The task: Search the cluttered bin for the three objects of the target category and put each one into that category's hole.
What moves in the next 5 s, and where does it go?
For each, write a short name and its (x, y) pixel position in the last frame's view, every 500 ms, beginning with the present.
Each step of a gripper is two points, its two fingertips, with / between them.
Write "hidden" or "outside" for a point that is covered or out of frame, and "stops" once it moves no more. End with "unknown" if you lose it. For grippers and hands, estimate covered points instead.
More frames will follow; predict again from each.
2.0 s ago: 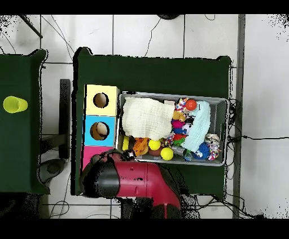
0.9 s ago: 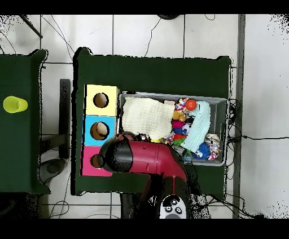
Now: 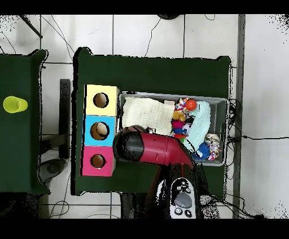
gripper: (140, 130)/(149, 130) (144, 117)/(153, 117) (146, 112)/(155, 112) (150, 113)/(160, 113) (162, 102)/(172, 103) (180, 96)/(190, 97) (180, 94)/(189, 94) (164, 91)/(173, 89) (156, 94)/(165, 92) (156, 98)/(165, 95) (161, 99)/(170, 96)

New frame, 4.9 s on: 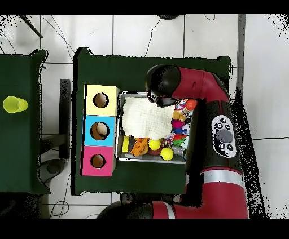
gripper: (159, 99)/(167, 95) (165, 98)/(174, 96) (168, 95)/(177, 92) (165, 99)/(174, 97) (157, 105)/(166, 103) (148, 107)/(156, 104) (146, 106)/(154, 104) (146, 105)/(154, 103) (147, 103)/(148, 103) (146, 103)/(146, 103) (146, 102)/(146, 102)

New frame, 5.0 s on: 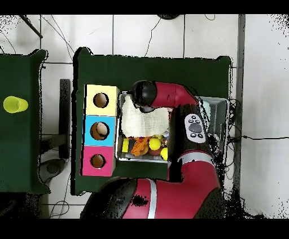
gripper: (145, 102)/(145, 102) (144, 100)/(144, 100) (143, 100)/(143, 100) (143, 99)/(143, 99) (143, 103)/(143, 103) (143, 104)/(143, 104) (142, 106)/(142, 106) (143, 107)/(143, 107) (143, 109)/(143, 109) (144, 108)/(144, 108) (150, 108)/(150, 108)

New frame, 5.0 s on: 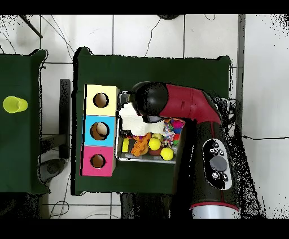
cream cloth: (144, 116) (150, 116) (163, 114) (176, 111) (185, 108) (185, 108) (184, 109) (182, 108) stops
gripper: (151, 108)/(151, 108) (161, 110)/(161, 110) (175, 110)/(175, 109) (192, 108)/(192, 108) (201, 104)/(201, 104) (199, 105)/(199, 105) (198, 105)/(198, 105) (196, 103)/(196, 103) (195, 103)/(195, 103) (194, 104)/(194, 104) (188, 108)/(198, 106)

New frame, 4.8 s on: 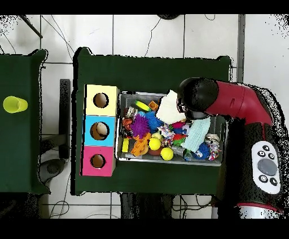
gripper: (190, 107)/(196, 105) (188, 108)/(198, 106) (188, 108)/(198, 106) (190, 107)/(195, 106) (193, 106)/(193, 106) (192, 107)/(192, 107) (186, 111)/(186, 111) (173, 108)/(173, 108) (163, 102)/(163, 102) (156, 107)/(156, 107) (146, 108)/(146, 108)

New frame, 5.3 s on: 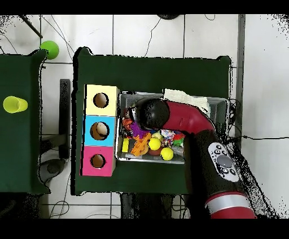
gripper: (141, 111)/(141, 111) (131, 117)/(131, 117) (131, 119)/(131, 119) (129, 120)/(129, 120) (128, 123)/(128, 123) (128, 124)/(128, 124) (131, 127)/(131, 127) (131, 127)/(131, 127) (132, 129)/(132, 129) (127, 133)/(136, 131) (129, 133)/(138, 131)

